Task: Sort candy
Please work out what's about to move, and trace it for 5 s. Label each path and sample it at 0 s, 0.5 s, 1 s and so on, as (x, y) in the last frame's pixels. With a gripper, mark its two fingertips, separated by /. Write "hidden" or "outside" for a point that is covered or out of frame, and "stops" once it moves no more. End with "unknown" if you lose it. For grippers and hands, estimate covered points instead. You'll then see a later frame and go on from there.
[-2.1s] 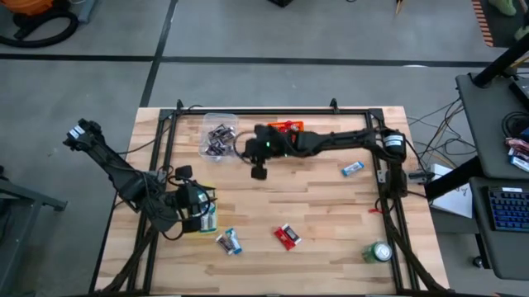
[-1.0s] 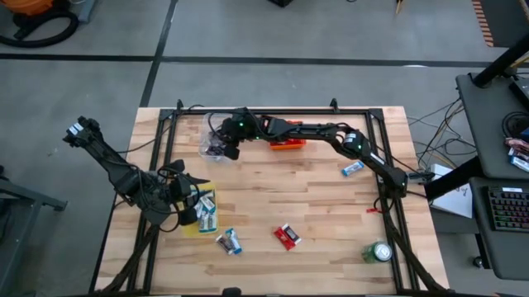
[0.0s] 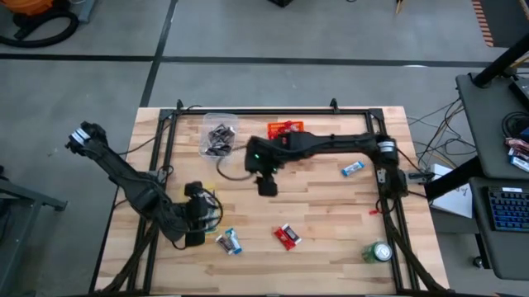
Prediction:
blue candy bar: (234, 241) hidden hidden hidden hidden hidden (212, 204) (210, 203) stops
robot's left gripper: (219, 208)/(219, 216) (226, 230)/(223, 240) (236, 234)/(231, 244) (239, 240)/(233, 249) (239, 243)/(236, 246) (240, 241)/(240, 241) (211, 200)/(211, 200) (204, 200)/(205, 202) (208, 201)/(210, 208) (218, 205)/(218, 213) (219, 204)/(219, 212)
robot's right gripper: (254, 181)/(254, 172) (276, 217)/(275, 206) (283, 229)/(281, 219) (284, 230)/(282, 219) (285, 231)/(282, 220) (288, 237)/(285, 226) (287, 232)/(285, 221) (285, 231)/(284, 220) (284, 233)/(287, 224) (284, 243)/(290, 236) (279, 241)/(285, 234)

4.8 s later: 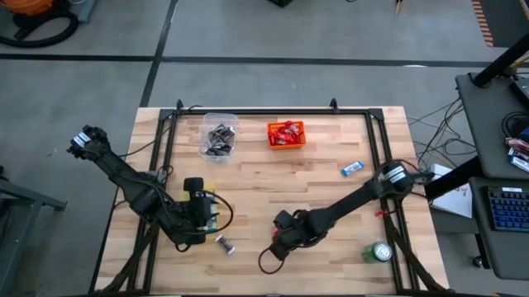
red candy bar: (283, 238) hidden hidden hidden hidden (280, 132) stops
robot's left gripper: (218, 205)/(218, 213) (221, 197)/(222, 205) (224, 198)/(226, 205) (225, 206)/(226, 213) (220, 204)/(222, 211) (220, 204)/(222, 211) (220, 203)/(222, 210) (220, 203)/(222, 211) (221, 201)/(223, 209) (216, 216)/(217, 224) (219, 224)/(219, 232)
robot's right gripper: (280, 242)/(287, 234) (277, 241)/(282, 235) (279, 237)/(279, 237) (270, 203)/(270, 202) (282, 128)/(283, 128) (281, 126)/(281, 126) (279, 128)/(282, 124) (279, 160)/(283, 155) (285, 219)/(288, 212) (288, 241)/(289, 233) (285, 240)/(288, 229)

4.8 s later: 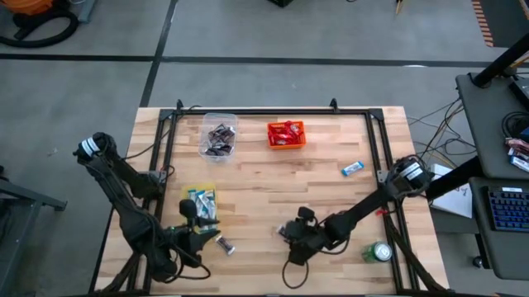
dark brown candy bar: (287, 234) (287, 234) (282, 226) (270, 222) (268, 222) (268, 222) (268, 222) (266, 219) (258, 218) (249, 217) (245, 217)
robot's left gripper: (219, 222)/(219, 230) (218, 222)/(219, 230) (221, 222)/(222, 230) (224, 210)/(226, 218) (229, 208)/(232, 215) (231, 207)/(234, 214) (232, 206)/(234, 213) (237, 212)/(238, 220) (239, 211)/(241, 218) (244, 216)/(245, 224) (245, 218)/(246, 222)
robot's right gripper: (285, 241)/(287, 231) (285, 236)/(287, 227) (279, 227)/(279, 226) (258, 215)/(258, 215) (264, 221)/(264, 220) (271, 223)/(271, 219) (268, 224)/(270, 213) (268, 218)/(268, 218) (261, 209)/(261, 209) (247, 216)/(247, 215) (244, 218)/(244, 217)

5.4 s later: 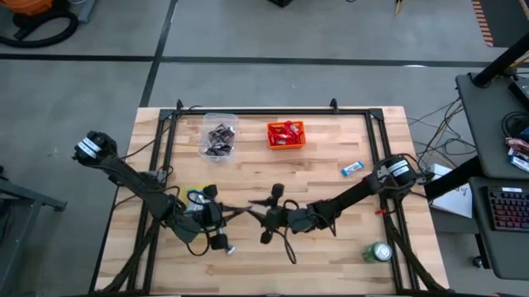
dark brown candy bar: (245, 210) (237, 180) (229, 151) (224, 132) stops
blue candy bar: (352, 168) (352, 168) (352, 168) (352, 168) hidden (352, 168) (354, 168) (355, 167) hidden hidden (264, 227)
robot's left gripper: (243, 212)/(243, 212) (225, 159)/(225, 159) (213, 128)/(215, 130) (216, 129)/(219, 133) (225, 160)/(227, 166) (223, 182)/(224, 188) (226, 184)/(227, 190) (227, 185)/(228, 191) (231, 190)/(232, 196) (241, 199)/(242, 205) (253, 220)/(251, 229)
robot's right gripper: (246, 210)/(248, 204) (255, 197)/(260, 187) (255, 194)/(260, 185) (263, 182)/(269, 173) (317, 163)/(325, 159) (339, 172)/(347, 168) (344, 171)/(352, 166) (344, 171)/(347, 170) (336, 175)/(336, 175) (285, 194)/(285, 194) (265, 231)/(265, 231)

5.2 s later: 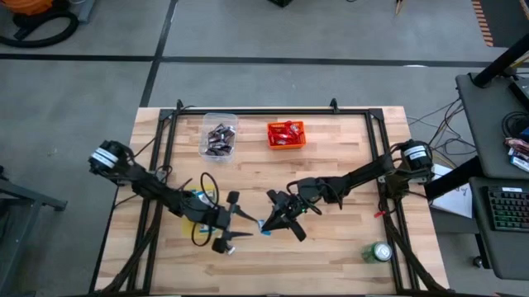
blue candy bar: (264, 227) (261, 229) (243, 219) (215, 203) (202, 195) stops
robot's left gripper: (256, 222)/(253, 234) (263, 225)/(260, 236) (257, 229)/(256, 231) (208, 199)/(209, 200) (196, 193)/(198, 196) (219, 215)/(219, 223) (227, 235)/(223, 246) (230, 244)/(225, 256) (233, 247)/(229, 257) (233, 255)/(233, 255) (240, 225)/(240, 225)
robot's right gripper: (263, 230)/(263, 230) (259, 230)/(259, 230) (255, 219)/(254, 218) (254, 208)/(253, 201) (254, 209)/(253, 201) (262, 215)/(263, 208) (279, 227)/(279, 219) (285, 228)/(284, 219) (285, 227)/(284, 219) (285, 228)/(284, 220) (287, 232)/(286, 223)

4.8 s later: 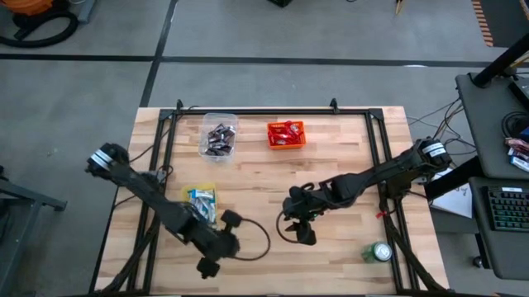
dark brown candy bar: hidden (227, 149) (228, 143) (229, 134) stops
robot's left gripper: (239, 251)/(239, 251) (235, 160)/(235, 160) (224, 126)/(224, 126) (224, 121)/(225, 123) (223, 134)/(224, 139) (203, 168)/(202, 171) (202, 176)/(201, 178) (208, 180)/(208, 182) stops
robot's right gripper: (286, 230)/(285, 222) (286, 231)/(285, 223) (284, 228)/(283, 219) (281, 228)/(280, 219) (278, 226)/(276, 217) (287, 204)/(285, 196) (314, 183)/(313, 175) (335, 180)/(334, 171) stops

